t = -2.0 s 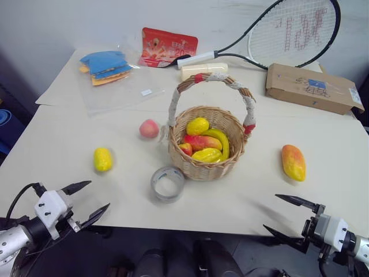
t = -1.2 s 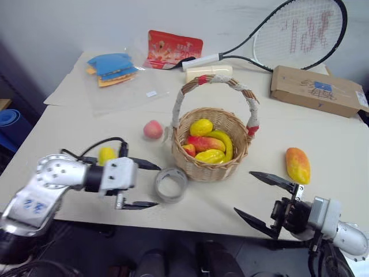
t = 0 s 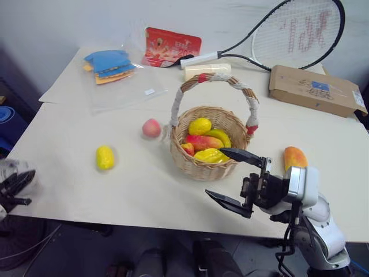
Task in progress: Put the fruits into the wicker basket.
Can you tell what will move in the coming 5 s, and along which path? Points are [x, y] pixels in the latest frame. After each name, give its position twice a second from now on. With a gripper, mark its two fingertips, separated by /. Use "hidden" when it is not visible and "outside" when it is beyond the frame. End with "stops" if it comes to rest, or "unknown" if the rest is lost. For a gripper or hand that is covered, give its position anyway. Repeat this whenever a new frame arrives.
clear tape roll: [15, 178] hidden hidden hidden [27, 189] [20, 195] [25, 191] [28, 186] [29, 185] [29, 185] [33, 182]
yellow fruit: [104, 158] [106, 156] [107, 155] [108, 149] [201, 125] [214, 145] [221, 146] [225, 146] [226, 146] [226, 146] [230, 146]
pink peach: [151, 128] [152, 128] [151, 127] [152, 126] hidden [149, 128] [153, 127] [157, 126] [157, 125] [157, 125] [169, 126]
orange-yellow mango: [296, 164] [296, 164] [296, 163] [297, 163] [299, 166] [293, 162] [298, 165] [303, 167] [304, 167] [303, 167] [307, 169]
wicker basket: [209, 138] [210, 139] [210, 138] [210, 137] [213, 138] [206, 137] [212, 138] [216, 138] [217, 138] [216, 138] [220, 139]
left gripper: [35, 170]/[31, 201] [63, 171]/[61, 192] [91, 161]/[92, 171] [114, 148]/[118, 149] [199, 118]/[208, 136] [174, 111]/[185, 138] [55, 148]/[78, 160] [113, 109]/[129, 124] [148, 114]/[161, 128] [156, 118]/[166, 130] [170, 117]/[178, 136]
right gripper: [218, 149]/[205, 190] [216, 144]/[204, 185] [217, 143]/[206, 181] [220, 140]/[210, 175] [277, 139]/[252, 161] [266, 147]/[242, 169] [246, 144]/[225, 174] [233, 147]/[214, 181] [235, 151]/[214, 183] [238, 152]/[215, 183] [256, 155]/[232, 183]

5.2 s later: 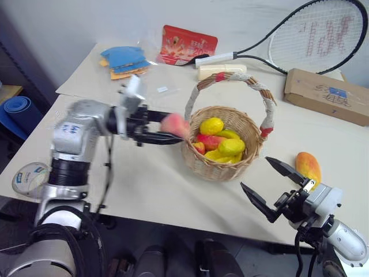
clear tape roll: [35, 180] [32, 183] [31, 184] [29, 186] [30, 185] [32, 183] hidden hidden hidden hidden hidden
yellow fruit: [232, 147] [231, 147] [233, 147] [233, 152] [236, 152] [238, 152] hidden hidden [239, 155] [237, 157] [246, 155]
pink peach: [175, 126] [202, 133] [208, 140] [205, 141] [207, 141] [209, 140] [213, 141] [221, 140] [231, 134] [232, 132] [241, 130]
orange-yellow mango: [308, 170] [304, 168] [303, 167] [301, 167] [302, 165] [298, 157] [270, 147] [237, 150] [211, 150] [207, 149] [213, 144]
left gripper: [178, 116]/[184, 139] [194, 114]/[199, 143] [187, 112]/[189, 149] [175, 129]/[175, 165] [176, 134]/[175, 171] [174, 138]/[174, 175] [166, 138]/[168, 174] [159, 135]/[163, 169] [156, 135]/[162, 169] [156, 135]/[161, 169] [161, 133]/[165, 167]
right gripper: [265, 156]/[240, 182] [303, 174]/[274, 191] [351, 191]/[315, 199] [328, 154]/[299, 159] [313, 153]/[293, 160] [303, 161]/[291, 169] [279, 154]/[266, 166] [248, 153]/[235, 169] [243, 146]/[230, 167] [254, 143]/[248, 166] [253, 124]/[249, 137]

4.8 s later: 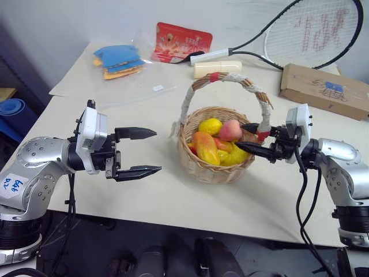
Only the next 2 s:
clear tape roll: hidden hidden [31, 184] [29, 186] [24, 190]
yellow fruit: [236, 156] [260, 154] [310, 152] [310, 154] [304, 153]
pink peach: [231, 131] [256, 128] [320, 131] [321, 135] [314, 134]
orange-yellow mango: [206, 148] [225, 137] [282, 126] [286, 129] [280, 129]
wicker basket: [219, 141] [243, 135] [300, 128] [302, 133] [295, 133]
left gripper: [157, 133]/[162, 168] [165, 133]/[170, 166] [174, 134]/[175, 167] [166, 147]/[168, 178] [149, 171]/[155, 201]
right gripper: [240, 126]/[234, 143] [273, 122]/[270, 127] [337, 125]/[328, 129] [335, 148]/[315, 158] [303, 189]/[287, 216]

